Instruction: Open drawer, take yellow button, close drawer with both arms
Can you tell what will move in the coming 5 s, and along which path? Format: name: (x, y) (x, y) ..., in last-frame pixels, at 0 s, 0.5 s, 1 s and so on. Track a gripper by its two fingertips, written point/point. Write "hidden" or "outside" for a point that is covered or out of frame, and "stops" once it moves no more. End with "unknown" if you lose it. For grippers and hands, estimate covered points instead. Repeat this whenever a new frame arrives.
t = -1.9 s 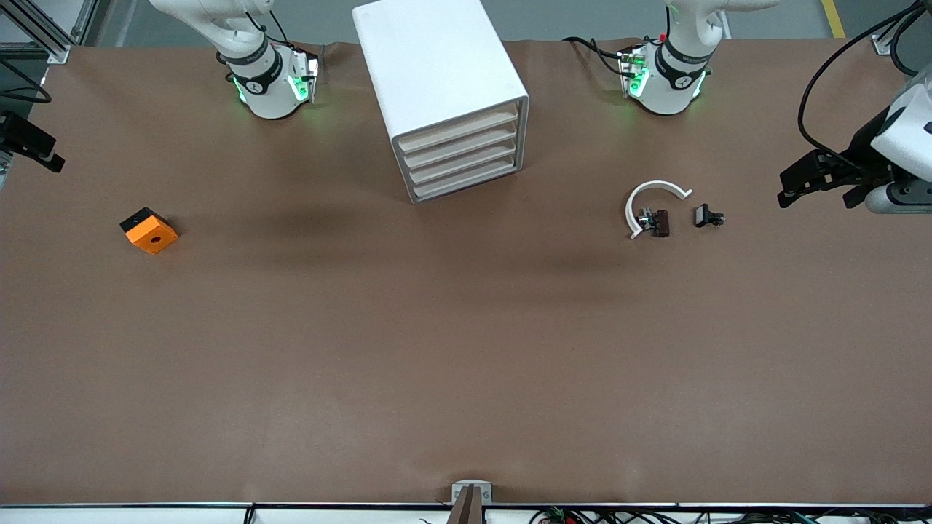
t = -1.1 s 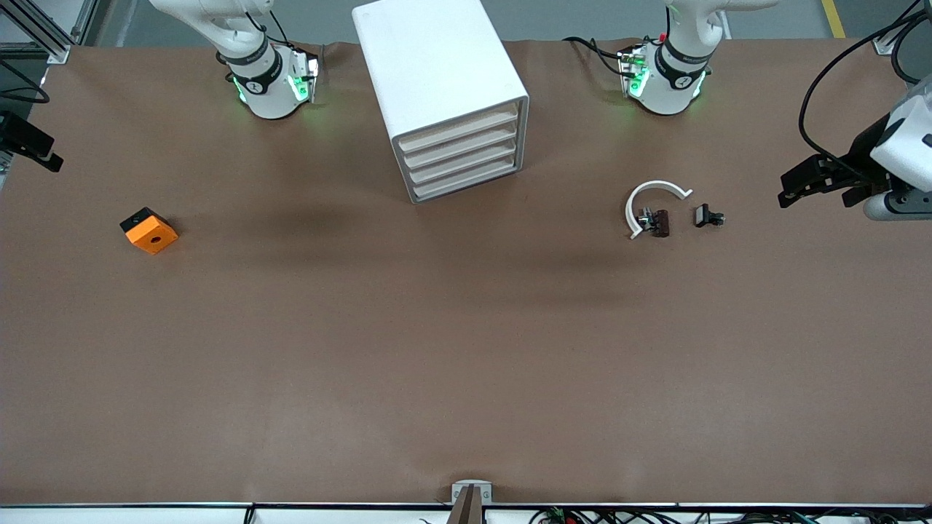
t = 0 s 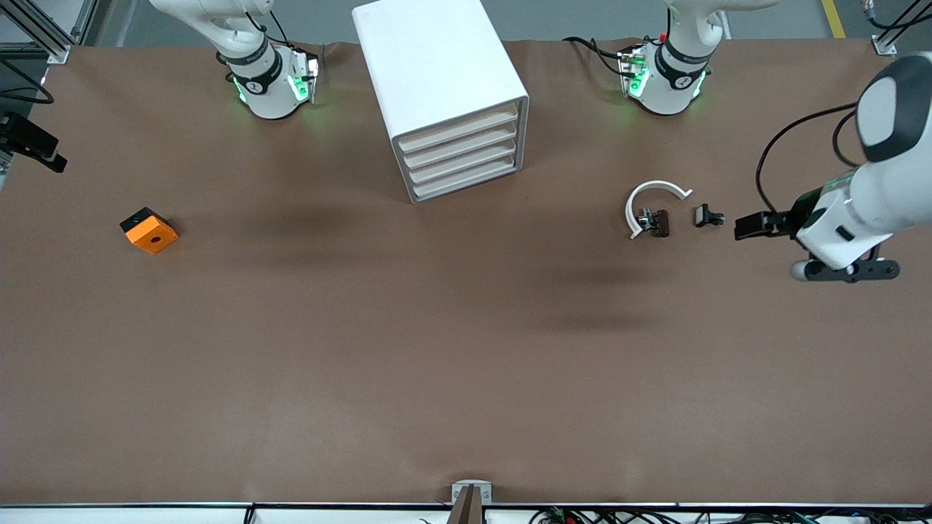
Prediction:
robot's left gripper: (737, 235)/(788, 233) (686, 273)/(732, 270) (625, 279)/(665, 263) (581, 260)/(612, 230) (553, 252)/(569, 212) (522, 218)/(530, 181) (503, 185)/(508, 154) (494, 151)/(497, 132) (490, 135)/(494, 117) (488, 123)/(491, 106) (487, 115)/(488, 104)

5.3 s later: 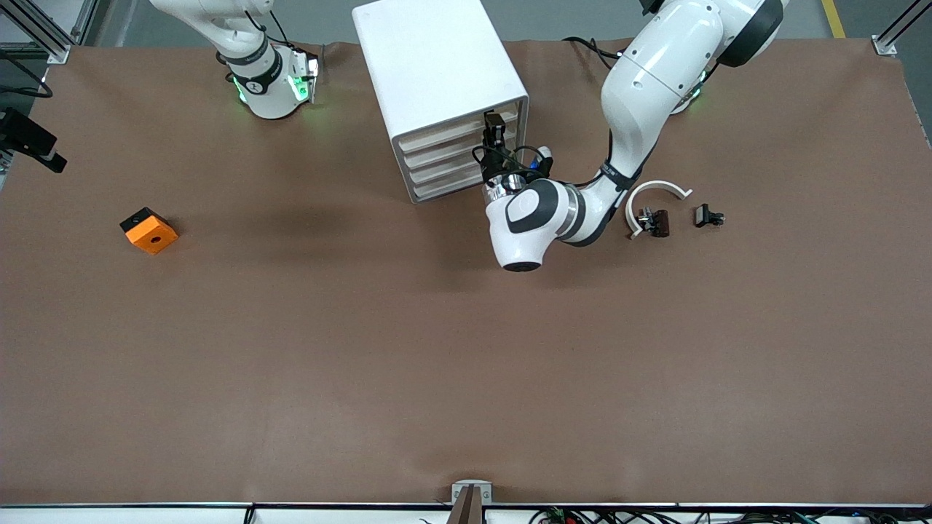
white drawer: (441, 76) (441, 76) (443, 81) (453, 110) (460, 133) (468, 157) (476, 177) stops
yellow button with black body: hidden hidden hidden (464, 133) (472, 158) (481, 183) (488, 202) stops
robot's left gripper: (485, 111)/(486, 103) (484, 110)/(485, 107) (487, 114)/(487, 112) (496, 142)/(496, 139) (500, 168)/(500, 165) (507, 192)/(507, 190) (518, 216)/(518, 213) (518, 224)/(518, 216) (525, 248)/(526, 221) (518, 254)/(525, 219) (520, 258)/(537, 219)
robot's right gripper: (1, 162)/(62, 168) (27, 185)/(84, 191) (37, 199)/(92, 205) (41, 210)/(95, 217) (65, 225)/(116, 233) (180, 212)/(227, 232) (303, 173)/(343, 200) (417, 153)/(451, 181) (448, 183)/(481, 212) (463, 188)/(494, 218) (474, 187)/(503, 215)

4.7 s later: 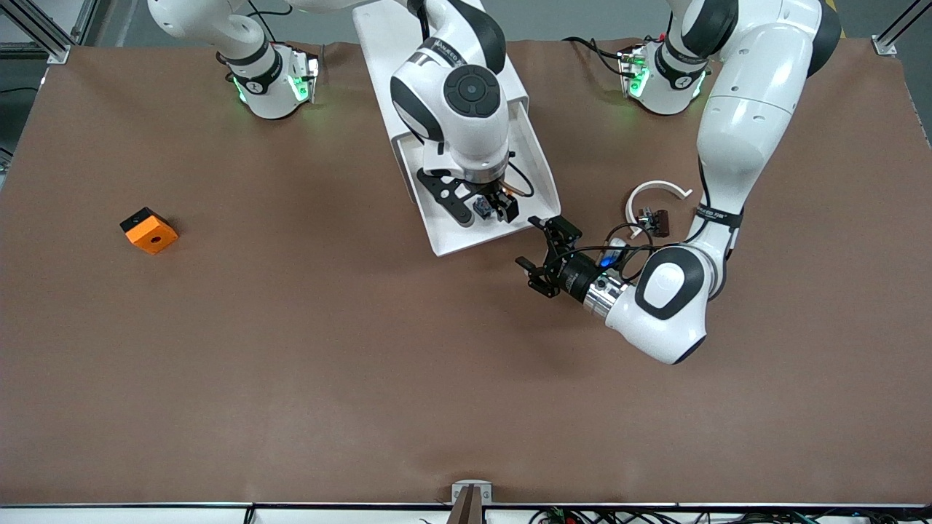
white drawer: (478, 179) (478, 179) (478, 179) (478, 179) (478, 179) (478, 179) (478, 179) (478, 179) (476, 173) (468, 152) (459, 128)
yellow button with black body: (491, 201) (491, 201) (491, 201) (491, 201) (364, 234) (255, 265) (211, 288) (180, 300) (184, 291) (194, 294) (197, 295)
robot's left gripper: (518, 255)/(528, 218) (521, 259)/(542, 220) (530, 260)/(558, 227) (550, 287)/(581, 258) (559, 290)/(597, 265) (536, 308)/(577, 286) (506, 288)/(548, 272) (495, 259)/(536, 246) (482, 243)/(524, 230) (473, 222)/(514, 208) (461, 201)/(500, 185)
robot's right gripper: (471, 186)/(501, 216) (478, 192)/(499, 213) (478, 195)/(497, 212) (480, 199)/(494, 212) (397, 220)/(416, 231) (219, 280)/(240, 285) (175, 312)/(193, 315) (165, 304)/(182, 307) (174, 295)/(190, 297) (185, 298)/(201, 300) (183, 300)/(203, 302)

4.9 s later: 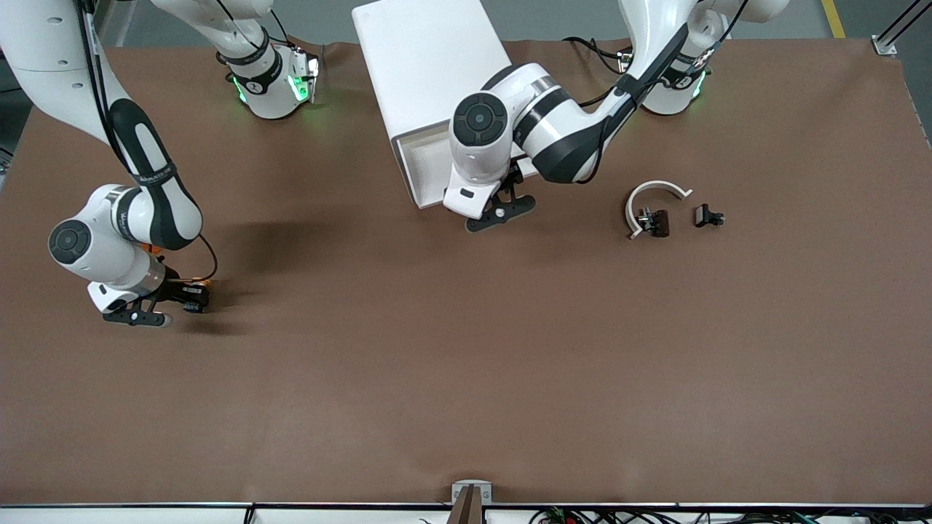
white drawer: (460, 131) (449, 98) (444, 84) (441, 76) stops
robot's left gripper: (462, 203)/(502, 187) (449, 179)/(487, 162) (439, 158)/(476, 140) (435, 152)/(472, 134) (437, 181)/(473, 159) (499, 242)/(539, 219) (594, 234)/(643, 218) (708, 209)/(765, 202) (781, 174)/(839, 173) (776, 178)/(834, 177) (782, 177)/(842, 177)
robot's right gripper: (185, 300)/(202, 302) (164, 304)/(201, 307) (115, 295)/(158, 297) (58, 274)/(108, 275) (39, 261)/(92, 261) (2, 258)/(62, 257) outside/(47, 209) (7, 178)/(67, 175) outside/(62, 177) outside/(57, 177) (3, 165)/(62, 172)

